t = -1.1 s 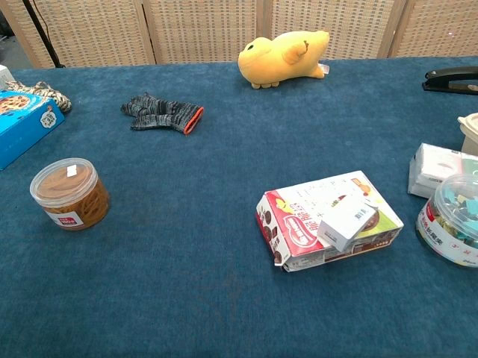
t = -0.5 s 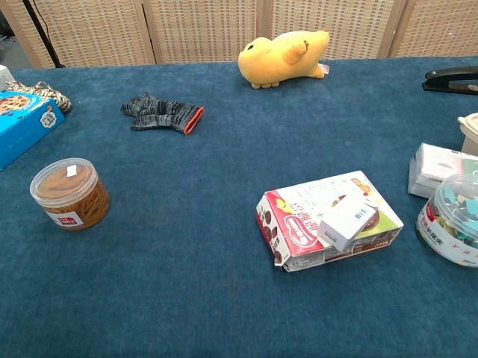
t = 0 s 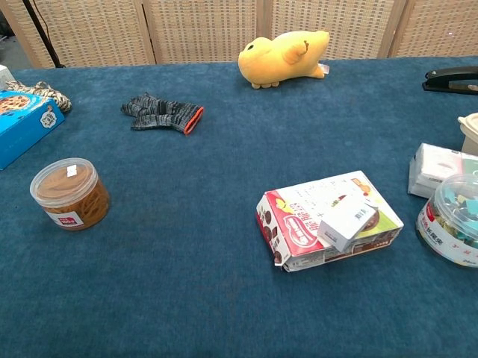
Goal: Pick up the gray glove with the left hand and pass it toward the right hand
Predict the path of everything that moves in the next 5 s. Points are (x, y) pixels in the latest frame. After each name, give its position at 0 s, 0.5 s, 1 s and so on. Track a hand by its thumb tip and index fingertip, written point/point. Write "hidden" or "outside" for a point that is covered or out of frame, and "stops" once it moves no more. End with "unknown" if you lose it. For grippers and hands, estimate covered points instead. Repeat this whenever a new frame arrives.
gray knit glove with orange cuff: (162, 114) (162, 114) (162, 114) (162, 114) (163, 113) (156, 116) (158, 100) (165, 83) (200, 72) (250, 63) (265, 62)
left robot hand: outside (66, 102)/(110, 37) (110, 117)/(146, 65) (138, 128)/(172, 85) (145, 118)/(168, 100) (147, 119)/(162, 102) (153, 103)/(164, 86) (158, 86)/(173, 67) (191, 75)/(210, 54) (240, 66)/(261, 42) (255, 65)/(276, 40)
right robot hand: outside outside outside outside outside outside outside outside outside (477, 183)/(419, 80) (424, 186)/(361, 84)

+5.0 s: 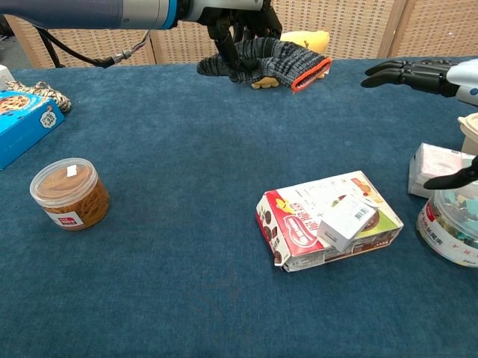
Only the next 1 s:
gray knit glove with orange cuff: (265, 62) (277, 71) (283, 73)
left robot hand: (255, 65)/(276, 40) (268, 74)/(287, 49) (276, 78)/(296, 50)
right robot hand: (424, 186)/(361, 84) (397, 186)/(338, 88) (382, 188)/(324, 90)

